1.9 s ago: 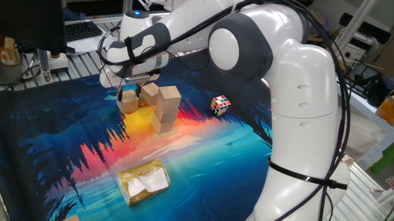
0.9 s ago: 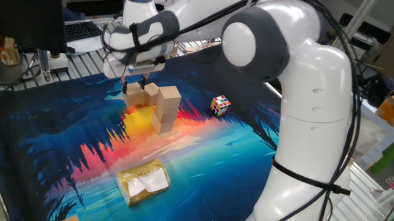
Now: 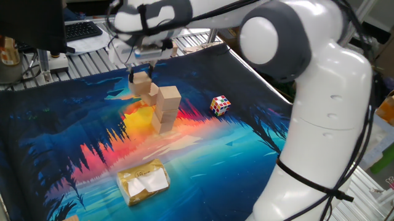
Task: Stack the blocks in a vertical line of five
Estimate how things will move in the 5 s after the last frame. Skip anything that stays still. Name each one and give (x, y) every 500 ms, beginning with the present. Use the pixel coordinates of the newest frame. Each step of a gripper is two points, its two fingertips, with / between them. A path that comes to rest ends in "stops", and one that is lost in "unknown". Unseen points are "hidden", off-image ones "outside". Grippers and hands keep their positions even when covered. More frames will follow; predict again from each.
wooden block: (140, 83) (145, 77) (152, 72) (157, 72) (161, 72) (164, 73) (164, 74) (164, 74) (164, 74) (166, 74) (169, 76)
gripper: (147, 80)/(132, 83) (154, 70)/(139, 73) (161, 66)/(147, 69) (167, 67)/(152, 69) (169, 67)/(155, 70) (172, 68)/(158, 71) (172, 68)/(158, 71) (172, 69)/(158, 71) (172, 69)/(157, 71) (174, 69)/(159, 71) (179, 71)/(164, 72)

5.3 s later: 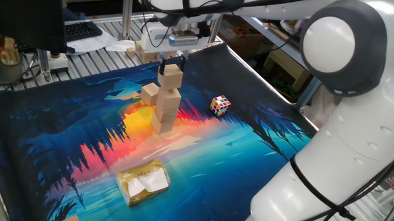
wooden block: (171, 77) (172, 79) (173, 81) (173, 82) stops
gripper: (179, 72)/(164, 73) (182, 76)/(166, 78) (182, 76)/(166, 78) (181, 77)/(166, 78) (181, 77)/(165, 79) (180, 79)/(165, 80) (181, 80)/(165, 81) (181, 80)/(166, 81) (181, 80)/(166, 81) (181, 80)/(166, 81) (185, 75)/(161, 78)

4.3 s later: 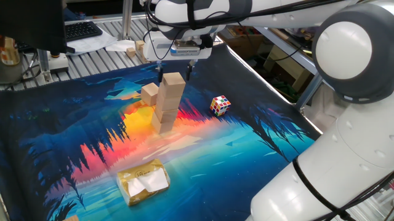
gripper: (181, 80)/(166, 81) (185, 79)/(162, 81) (184, 72)/(160, 74) (181, 70)/(158, 72) (175, 64)/(152, 66) (170, 63)/(147, 65) (166, 63)/(143, 65) (165, 63)/(143, 65) (164, 64)/(142, 66) stops

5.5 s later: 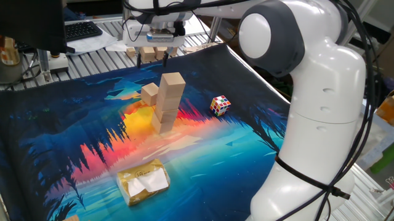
gripper: (162, 66)/(140, 67) (162, 66)/(140, 67) (162, 70)/(140, 72) (162, 72)/(141, 75) (162, 74)/(142, 77) (162, 77)/(142, 81) (161, 80)/(141, 84) (160, 82)/(142, 87) (161, 85)/(142, 90) (160, 86)/(142, 92) (159, 88)/(142, 94)

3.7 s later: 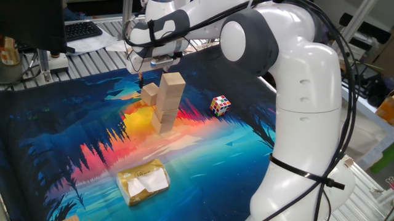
wooden block: (150, 94) (150, 94) (150, 94) (150, 94) (151, 94) (151, 94) (151, 94) (151, 93) (152, 89) (153, 84) (154, 79)
gripper: (160, 83)/(142, 88) (161, 85)/(142, 90) (160, 86)/(143, 92) (159, 88)/(142, 94) (159, 88)/(142, 95) (159, 88)/(142, 95) (159, 88)/(142, 95) (156, 89)/(145, 94) (158, 85)/(146, 89) (159, 79)/(147, 83) (160, 72)/(148, 75)

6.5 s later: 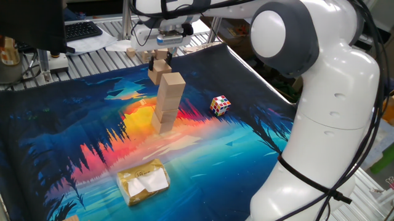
wooden block: (159, 72) (159, 72) (159, 72) (159, 72) (159, 71) (159, 70) (161, 68) (164, 64) (166, 58) (167, 55) (168, 55)
gripper: (166, 67)/(153, 69) (166, 67)/(153, 69) (166, 67)/(153, 69) (166, 67)/(153, 69) (165, 66)/(152, 68) (165, 66)/(152, 68) (168, 64)/(154, 66) (171, 58)/(158, 60) (173, 54)/(159, 56) (176, 49)/(161, 51) (177, 50)/(162, 51)

